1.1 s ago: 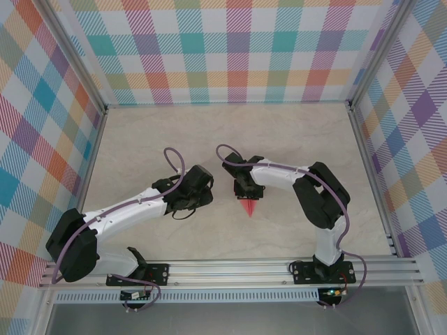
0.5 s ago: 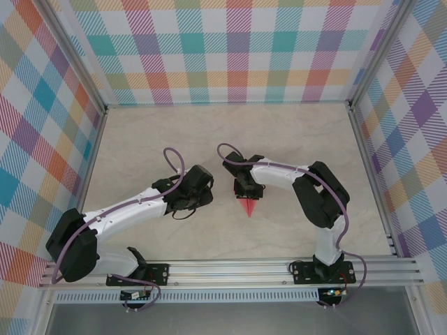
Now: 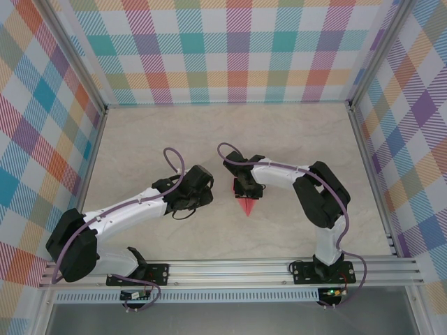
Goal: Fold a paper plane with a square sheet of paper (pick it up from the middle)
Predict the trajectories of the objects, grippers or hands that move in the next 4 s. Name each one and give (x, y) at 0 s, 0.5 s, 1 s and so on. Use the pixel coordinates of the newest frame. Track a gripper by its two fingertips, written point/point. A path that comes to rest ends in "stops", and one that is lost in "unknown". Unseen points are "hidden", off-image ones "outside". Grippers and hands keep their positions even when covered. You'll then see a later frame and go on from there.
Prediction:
robot's left gripper: (200, 198)/(207, 195) (200, 198)/(207, 195) (198, 197)/(206, 194) (174, 191)/(199, 184) (150, 186)/(177, 178) (140, 188)/(167, 180) (127, 185)/(153, 175) (128, 176)/(153, 169) (138, 170)/(161, 166)
robot's right gripper: (242, 196)/(250, 197) (238, 189)/(250, 189) (247, 165)/(265, 165) (293, 165)/(321, 168) (296, 173)/(321, 173) (285, 167)/(308, 163) (294, 163)/(317, 162) stops

